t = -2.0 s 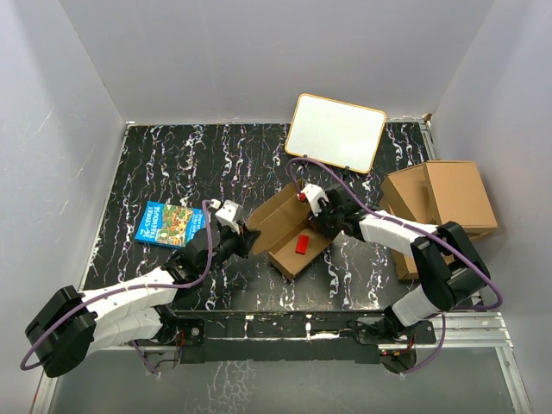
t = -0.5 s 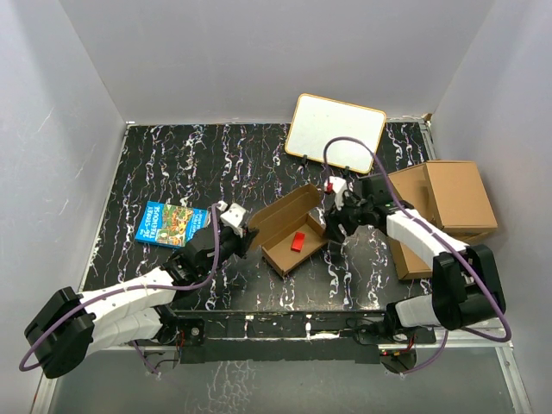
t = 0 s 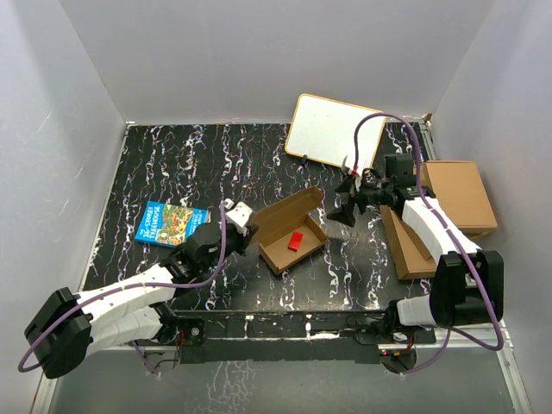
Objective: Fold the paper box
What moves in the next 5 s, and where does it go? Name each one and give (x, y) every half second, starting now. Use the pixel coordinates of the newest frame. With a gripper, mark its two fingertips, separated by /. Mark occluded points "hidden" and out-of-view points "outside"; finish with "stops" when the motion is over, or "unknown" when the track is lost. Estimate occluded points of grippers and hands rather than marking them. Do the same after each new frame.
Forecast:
small red block: (295, 241) (295, 241) (296, 241) (294, 238) (292, 236) (294, 234) (295, 230) (294, 231) (296, 233) (297, 231) (297, 228)
robot's left gripper: (257, 225)/(258, 226) (257, 226)/(259, 227) (258, 226)/(259, 227) (258, 225)/(259, 226) (254, 220)/(256, 221) (255, 220)/(256, 221) (255, 216)/(256, 217) (253, 215)/(254, 216) (255, 215)/(256, 216) (257, 216)/(257, 217) (253, 212)/(257, 216)
robot's right gripper: (326, 215)/(334, 190) (319, 195)/(323, 176) (321, 184)/(324, 171) (313, 183)/(315, 175) (316, 187)/(316, 184) (317, 187)/(317, 185) (318, 180)/(317, 176) (325, 193)/(324, 172) (326, 208)/(330, 187) (320, 198)/(322, 186) (321, 195)/(321, 193)

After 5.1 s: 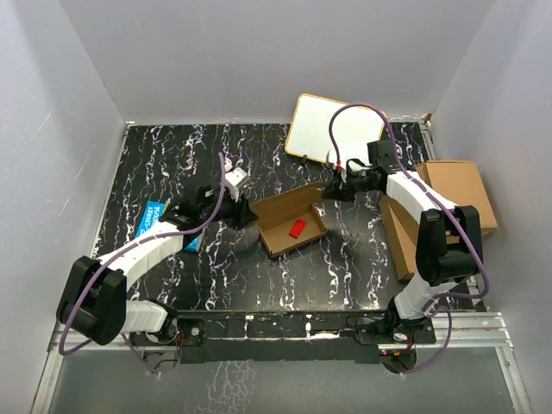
small brown cardboard box: (290, 220) (288, 221) (288, 221) (288, 220) (290, 218) (286, 215) (286, 215) (287, 214) (287, 205) (287, 206) (286, 211)
small red block: (298, 228) (297, 232) (297, 232) (297, 232) (300, 232) (295, 230) (292, 231) (293, 229) (293, 217) (293, 217) (294, 222)
robot's left gripper: (251, 211)/(258, 217) (232, 216)/(249, 222) (237, 225)/(249, 228) (248, 217)/(251, 218) (255, 217)/(256, 217) (253, 206)/(254, 206) (255, 206)/(256, 206) (257, 207)/(258, 207) (257, 198)/(258, 198) (258, 199)/(259, 199) (258, 203)/(260, 203)
robot's right gripper: (321, 196)/(322, 194) (323, 200)/(323, 198) (323, 200)/(323, 199) (322, 200)/(323, 198) (319, 202)/(320, 201) (315, 203)/(316, 202) (314, 205)/(315, 205) (314, 205)/(315, 204) (313, 194)/(314, 193) (314, 195)/(315, 195) (315, 201)/(317, 201)

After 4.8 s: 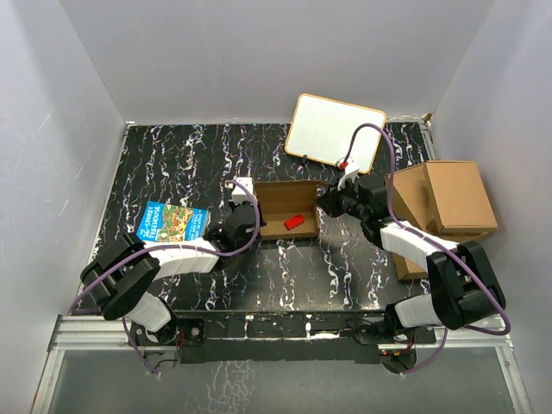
small brown cardboard box: (286, 210) (286, 213) (288, 218) (288, 221) (287, 224) (287, 226) (290, 230) (292, 235) (292, 239) stops
small red block: (294, 222) (294, 223) (294, 225) (294, 227) (294, 228) (294, 229) (295, 231) (295, 234) (296, 237) (295, 238) hidden
robot's left gripper: (258, 202)/(260, 202) (259, 205)/(260, 205) (260, 212)/(261, 212) (260, 216)/(261, 215) (260, 217)/(261, 217) (260, 219)/(261, 219) (254, 225)/(261, 225) (249, 230)/(261, 232) (279, 214)/(292, 216) (279, 224)/(290, 225) (277, 230)/(287, 230)
robot's right gripper: (315, 200)/(316, 199) (316, 204)/(317, 203) (317, 210)/(318, 209) (317, 215)/(318, 214) (316, 220)/(317, 219) (316, 225)/(318, 224) (317, 228)/(318, 227) (317, 228)/(318, 227) (316, 228)/(319, 227) (317, 231)/(327, 227) (326, 234)/(338, 222)

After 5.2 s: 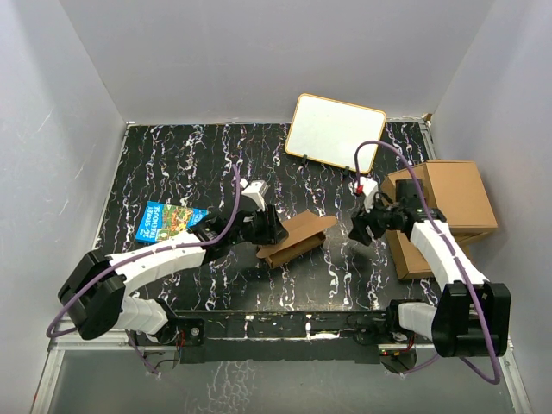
robot's left gripper: (277, 232)/(287, 233) (277, 236)/(286, 236) (276, 236)/(286, 235) (257, 238)/(267, 236) (247, 263)/(255, 253) (253, 252)/(258, 237) (261, 247)/(265, 233) (264, 248)/(269, 235) (263, 248)/(268, 236) (257, 253)/(265, 241) (259, 257)/(269, 245)
robot's right gripper: (348, 235)/(358, 222) (339, 218)/(343, 207) (308, 229)/(309, 225) (306, 228)/(307, 223) (313, 211)/(318, 204) (312, 212)/(318, 210) (310, 216)/(317, 216) (309, 222)/(315, 223) (312, 224)/(320, 223) (315, 223)/(325, 221) (317, 224)/(327, 221)

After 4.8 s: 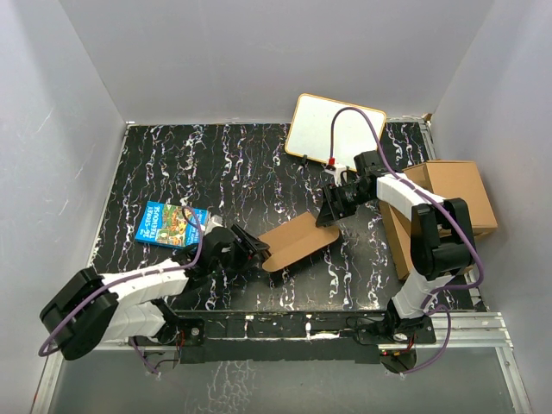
small brown cardboard box: (298, 241) (298, 245) (298, 245) (299, 245) (299, 245) (300, 244) (301, 243) (300, 242) (297, 238) (294, 226) (293, 220)
robot's left gripper: (258, 257)/(267, 245) (260, 256)/(268, 247) (258, 256)/(267, 247) (251, 252)/(269, 242) (253, 252)/(269, 241) (258, 255)/(272, 242) (264, 251)/(275, 237) (266, 248)/(272, 238) (264, 246)/(269, 236) (262, 238)/(265, 225) (268, 232)/(270, 218)
robot's right gripper: (316, 224)/(326, 221) (318, 224)/(328, 220) (319, 225)/(327, 222) (314, 227)/(321, 225) (317, 228)/(320, 228) (318, 228)/(321, 228) (319, 227)/(321, 228) (319, 227)/(322, 228) (320, 213)/(326, 212) (326, 210)/(326, 185) (312, 243)/(297, 211)

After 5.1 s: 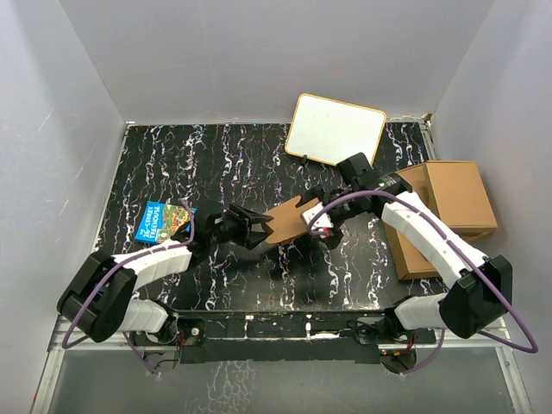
robot's left gripper: (270, 232)/(272, 218) (273, 229)/(274, 215) (274, 228)/(275, 213) (275, 229)/(275, 210) (270, 233)/(270, 208) (252, 235)/(252, 213) (244, 239)/(252, 224) (243, 244)/(254, 230) (251, 236)/(263, 221) (254, 243)/(270, 228) (251, 240)/(267, 225)
robot's right gripper: (311, 239)/(295, 208) (307, 233)/(292, 208) (306, 229)/(294, 209) (303, 227)/(295, 210) (301, 231)/(296, 213) (297, 233)/(296, 217) (293, 220)/(296, 212) (286, 221)/(290, 222) (285, 224)/(292, 227) (288, 221)/(300, 220) (296, 209)/(309, 201)

